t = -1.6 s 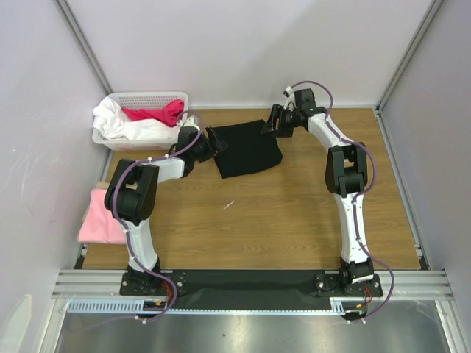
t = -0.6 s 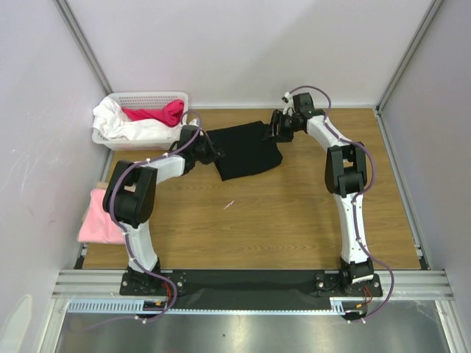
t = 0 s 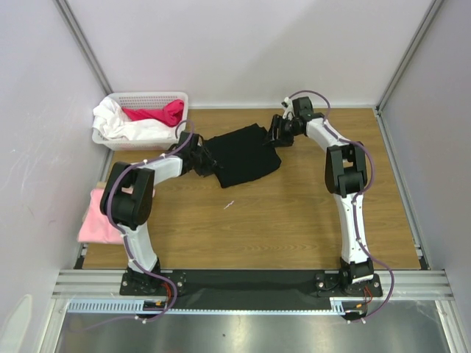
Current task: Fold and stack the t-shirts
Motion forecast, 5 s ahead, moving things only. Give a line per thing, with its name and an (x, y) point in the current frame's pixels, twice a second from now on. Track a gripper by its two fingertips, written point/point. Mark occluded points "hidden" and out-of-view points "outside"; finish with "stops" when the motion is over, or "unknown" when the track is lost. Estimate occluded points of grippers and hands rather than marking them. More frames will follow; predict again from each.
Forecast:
black folded t-shirt: (242, 155) (242, 155) (242, 155) (241, 156) (239, 157) (238, 157) (238, 157) (239, 157) (232, 166) (204, 194) (177, 199)
robot's left gripper: (217, 171)/(222, 167) (208, 157)/(221, 149) (214, 137)/(214, 137) (218, 141)/(218, 141) (217, 136)/(225, 133) (199, 135)/(220, 130) (204, 160)/(224, 155) (215, 158)/(222, 156) (217, 168)/(217, 168) (185, 182)/(185, 182) (157, 188)/(157, 188)
robot's right gripper: (264, 143)/(273, 146) (267, 126)/(277, 129) (261, 127)/(264, 128) (267, 148)/(269, 149) (266, 150)/(271, 151) (274, 126)/(290, 132) (269, 145)/(285, 152) (269, 147)/(285, 154) (286, 130)/(304, 138) (301, 142)/(319, 151) (314, 143)/(332, 153)

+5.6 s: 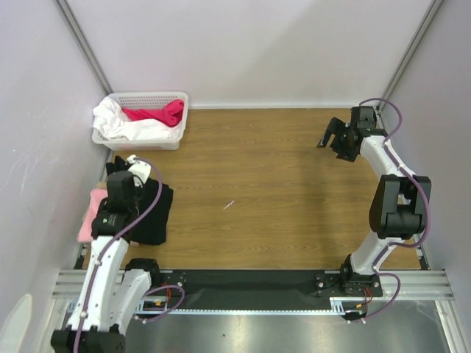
black folded t-shirt: (140, 210) (131, 211) (117, 213) (112, 214) (107, 215) stops
robot's left gripper: (120, 195)/(121, 195) (104, 202)/(104, 202) (86, 202)/(87, 202) (80, 209)/(80, 209) (59, 206)/(84, 207) (61, 177)/(93, 171) (106, 195)/(126, 181) (123, 205)/(140, 189) (98, 149)/(124, 137) (117, 135)/(146, 132) (139, 158)/(164, 155)
robot's right gripper: (318, 146)/(337, 156) (317, 147)/(334, 158) (312, 149)/(329, 159) (305, 146)/(323, 155) (302, 144)/(320, 152) (302, 139)/(320, 148) (316, 132)/(335, 142) (320, 136)/(339, 147) (326, 111)/(345, 121) (335, 94)/(355, 104) (331, 141)/(349, 152)

